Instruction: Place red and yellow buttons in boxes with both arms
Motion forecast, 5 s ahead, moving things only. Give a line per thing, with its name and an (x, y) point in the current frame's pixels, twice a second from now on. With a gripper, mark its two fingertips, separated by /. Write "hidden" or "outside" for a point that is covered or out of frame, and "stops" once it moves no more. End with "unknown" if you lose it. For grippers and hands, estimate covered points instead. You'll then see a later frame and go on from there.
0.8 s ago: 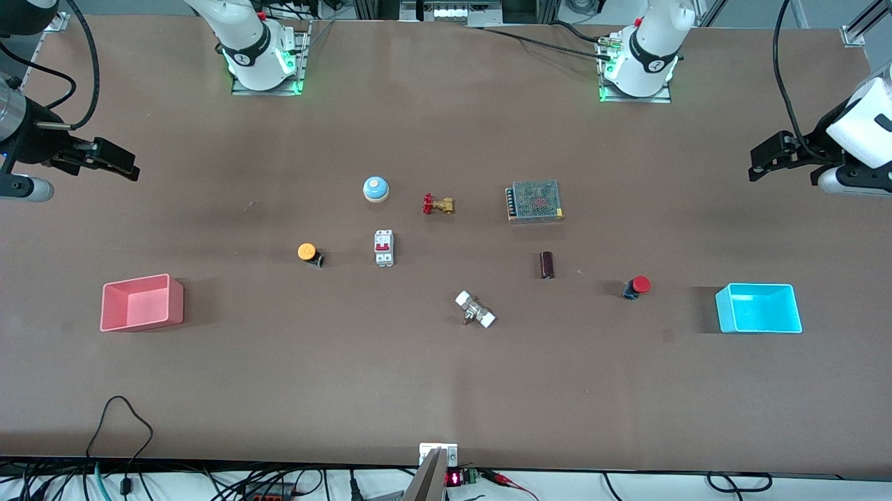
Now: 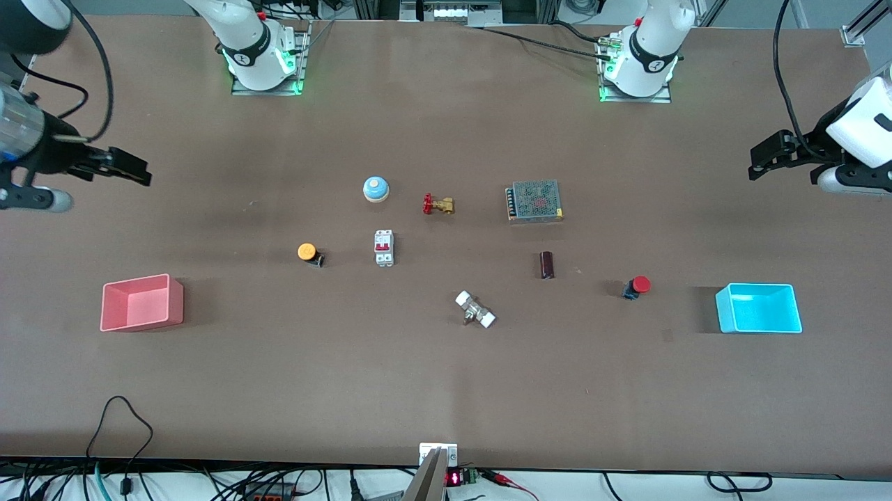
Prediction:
yellow push button: (309, 255) (309, 255) (309, 255) (309, 255) (309, 255) (309, 255) (306, 255) (284, 257) (262, 258) (212, 268) (142, 284)
red push button: (637, 287) (637, 287) (637, 287) (637, 287) (637, 287) hidden hidden hidden (760, 298) stops
robot's left gripper: (751, 175)/(808, 180) (721, 188)/(774, 194) (665, 242)/(710, 256) (639, 279)/(680, 294) (625, 281)/(663, 296) (622, 282)/(658, 297) (623, 285)/(648, 295) (632, 296)/(645, 301) (706, 301)/(722, 305) (763, 304)/(780, 305) (748, 303)/(762, 303)
robot's right gripper: (95, 177)/(148, 181) (169, 217)/(216, 219) (229, 232)/(270, 236) (262, 247)/(299, 253) (281, 252)/(316, 258) (289, 250)/(324, 254) (291, 252)/(325, 255) (302, 254)/(317, 255) (291, 259)/(306, 260) (159, 257)/(177, 254) (102, 281)/(120, 277)

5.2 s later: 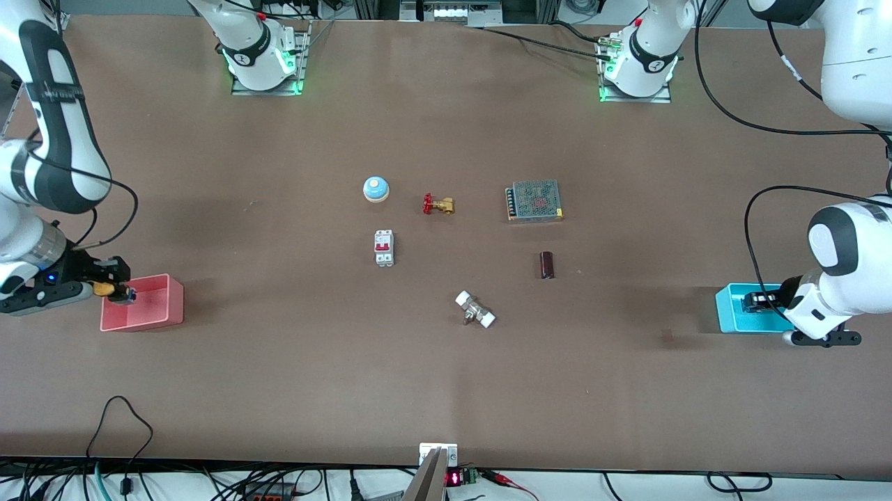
yellow push button: (111, 291) (126, 302) (136, 306) stops
robot's left gripper: (747, 304)/(761, 304) (751, 309)/(765, 308) (744, 307)/(757, 306) (739, 306)/(759, 305) (741, 306)/(779, 304) (770, 291)/(813, 290) (737, 252)/(790, 252) (734, 218)/(791, 222) (745, 196)/(802, 198) (746, 192)/(804, 195) (746, 189)/(805, 192)
robot's right gripper: (105, 294)/(123, 289) (121, 306)/(137, 302) (129, 309)/(145, 305) (131, 308)/(146, 304) (130, 307)/(148, 303) (122, 308)/(154, 301) (97, 292)/(141, 281) (105, 218)/(159, 211) (98, 167)/(155, 161) (103, 152)/(159, 145) (102, 159)/(159, 153)

